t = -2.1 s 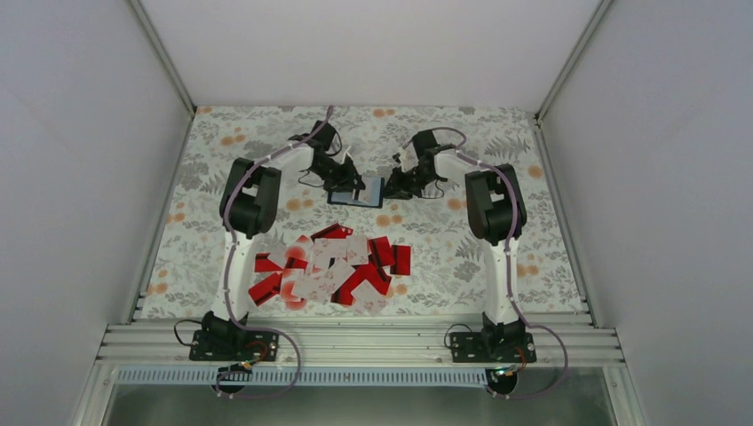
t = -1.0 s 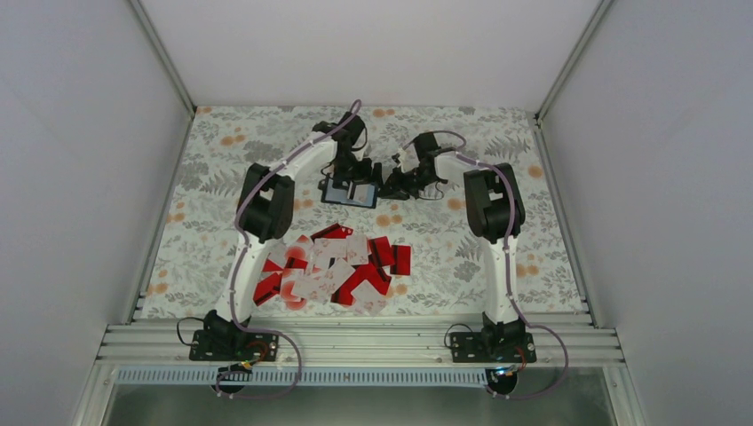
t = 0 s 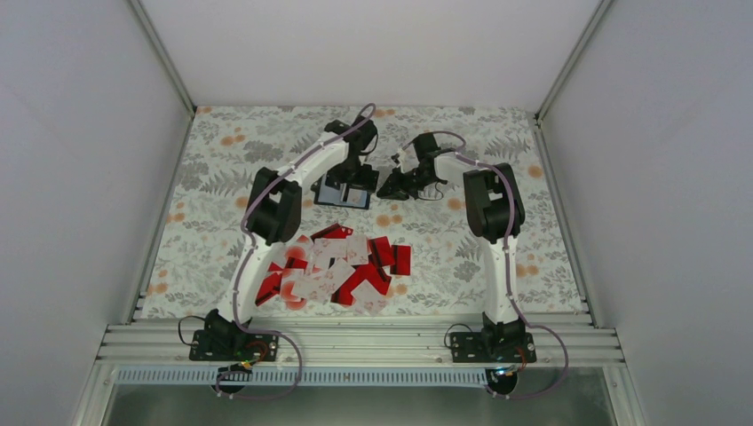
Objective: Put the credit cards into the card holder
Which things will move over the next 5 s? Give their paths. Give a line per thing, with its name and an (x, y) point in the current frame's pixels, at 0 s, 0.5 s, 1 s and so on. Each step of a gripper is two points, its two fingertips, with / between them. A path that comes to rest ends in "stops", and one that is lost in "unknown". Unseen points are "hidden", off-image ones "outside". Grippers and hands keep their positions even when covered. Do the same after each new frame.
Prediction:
robot's left gripper: (340, 189)/(371, 193) (343, 191)/(370, 195) (349, 189)/(375, 191) (348, 192)/(373, 194) (339, 190)/(355, 191) (338, 184)/(348, 185) (342, 192)/(348, 192) (343, 191)/(346, 191) (344, 191)/(346, 191) (349, 193)/(350, 193) (350, 195)/(351, 195)

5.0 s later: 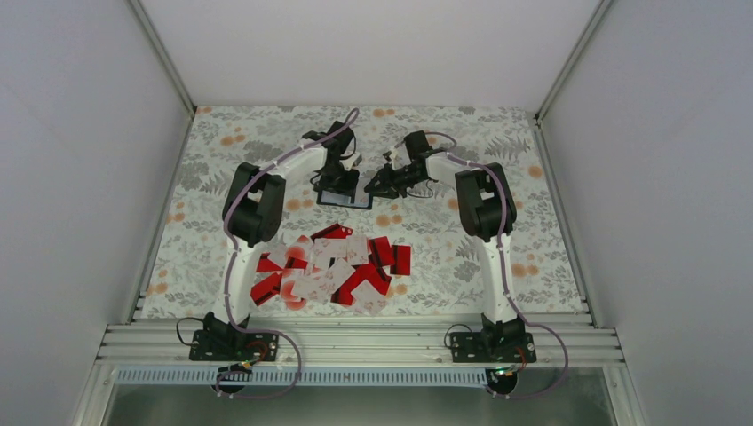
robot's left gripper: (350, 195)/(351, 195) (348, 192)/(350, 192) (346, 187)/(348, 187) (335, 179)/(337, 179) (318, 184)/(319, 184) (303, 186)/(305, 186) (280, 182)/(303, 180) (283, 215)/(315, 215) (310, 239)/(333, 244) (303, 227)/(332, 232) (292, 235)/(322, 241)
robot's right gripper: (365, 191)/(369, 194) (362, 188)/(366, 192) (357, 184)/(361, 188) (351, 182)/(355, 185) (342, 184)/(348, 188) (330, 179)/(339, 186) (323, 175)/(332, 180) (348, 186)/(362, 186) (374, 217)/(391, 216) (367, 239)/(390, 233) (356, 253)/(391, 245)

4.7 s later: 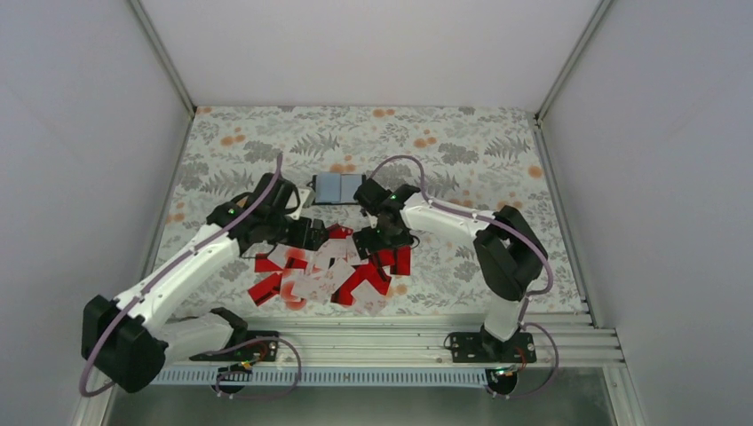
robot's left gripper: (298, 231)/(327, 236) (288, 236)/(318, 242) (281, 238)/(312, 244) (281, 240)/(311, 246) (281, 241)/(311, 246) (281, 241)/(312, 247) (288, 242)/(317, 245) (300, 238)/(327, 236) (303, 222)/(322, 216) (313, 217)/(325, 213) (317, 211)/(322, 209)
robot's right gripper: (360, 254)/(393, 244) (346, 250)/(379, 244) (346, 255)/(375, 251) (345, 256)/(370, 252) (342, 261)/(368, 257) (345, 261)/(366, 257) (346, 259)/(366, 255) (346, 246)/(366, 244) (330, 233)/(349, 231) (321, 227)/(339, 224) (317, 222)/(336, 219)

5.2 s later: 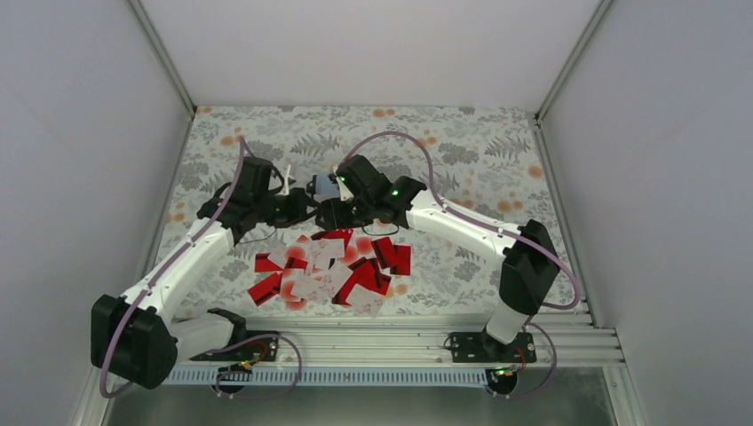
white card with red pattern: hidden (327, 198) (334, 188) (334, 188) (334, 188) (334, 187) (337, 187) (340, 187) stops
robot's left gripper: (320, 208)/(320, 208) (322, 189)/(322, 189) (332, 177)/(332, 177) (327, 178)/(328, 177) (332, 177)/(332, 176) (333, 177)/(333, 177) (334, 182)/(334, 182) (335, 183)/(335, 182) stops
robot's right gripper: (316, 221)/(337, 218) (331, 192)/(366, 191) (362, 176)/(389, 179) (362, 180)/(377, 184) (362, 179)/(373, 184) (360, 184)/(370, 189) (358, 189)/(366, 194) stops

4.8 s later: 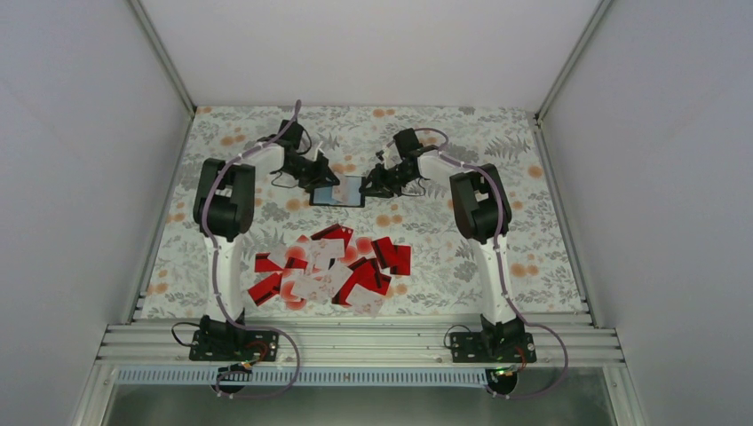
black card holder with blue sleeves: (338, 191) (338, 191) (338, 191) (335, 191) (327, 191) (315, 192) stops
white card with red pattern: (345, 189) (345, 189) (346, 189) (345, 190) (336, 191) (323, 192) stops
robot's left gripper: (339, 184)/(339, 184) (339, 184)/(340, 184) (342, 184)/(342, 184) (345, 189)/(350, 185) (332, 189)/(350, 182) (317, 190)/(345, 184) (304, 183)/(335, 181) (305, 189)/(329, 188) stops
robot's right gripper: (360, 191)/(366, 195) (361, 191)/(366, 194) (361, 191)/(366, 194) (362, 190)/(367, 193) (363, 190)/(367, 193) (363, 190)/(367, 193) (362, 190)/(366, 192) (355, 190)/(359, 191) (346, 189)/(349, 190) stops

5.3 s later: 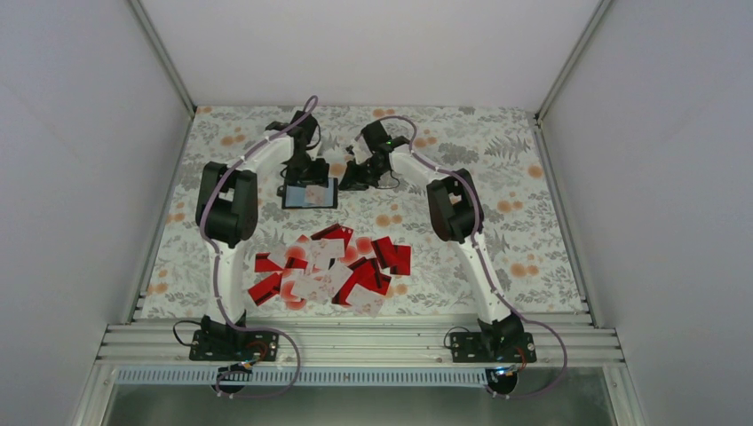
robot's left gripper: (306, 186)/(327, 186) (306, 190)/(327, 189) (317, 192)/(338, 190) (316, 192)/(337, 191) (309, 194)/(330, 193) (310, 196)/(331, 194) (325, 195)/(344, 191) (297, 174)/(324, 173) (270, 186)/(298, 188) (269, 189)/(288, 191) (280, 185)/(285, 186)
robot's right gripper: (340, 189)/(342, 189) (340, 189)/(342, 189) (340, 189)/(342, 190) (341, 191)/(342, 191) (341, 191)/(342, 191) (341, 192)/(342, 192) (342, 192)/(343, 192) (346, 193)/(347, 193) (363, 192)/(364, 192) (367, 193)/(368, 193) (371, 195)/(372, 196)

